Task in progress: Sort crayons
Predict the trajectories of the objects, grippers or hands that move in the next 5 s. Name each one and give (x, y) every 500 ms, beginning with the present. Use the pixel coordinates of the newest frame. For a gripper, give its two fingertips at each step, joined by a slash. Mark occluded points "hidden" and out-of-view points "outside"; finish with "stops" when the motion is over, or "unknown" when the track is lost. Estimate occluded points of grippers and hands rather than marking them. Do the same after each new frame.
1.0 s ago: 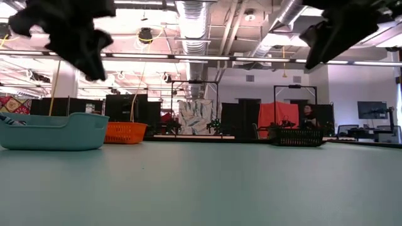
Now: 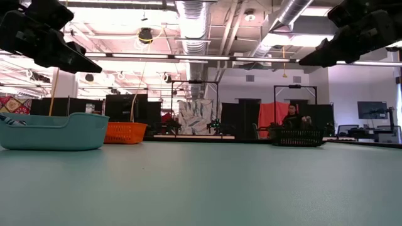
robot's left gripper: (101, 68)/(96, 67) (93, 64)/(87, 62) (86, 59)/(76, 56) (87, 61)/(78, 58) (90, 64)/(83, 62) (98, 66)/(93, 65) (100, 65)/(97, 65) (99, 63)/(95, 62) (97, 63)/(91, 62) stops
robot's right gripper: (306, 59)/(300, 62) (302, 58)/(296, 62) (309, 78)/(302, 81) (311, 77)/(304, 79) (300, 86)/(297, 86) (307, 67)/(306, 69) (307, 79)/(305, 80) (313, 82)/(309, 82) (313, 79)/(309, 81) stops

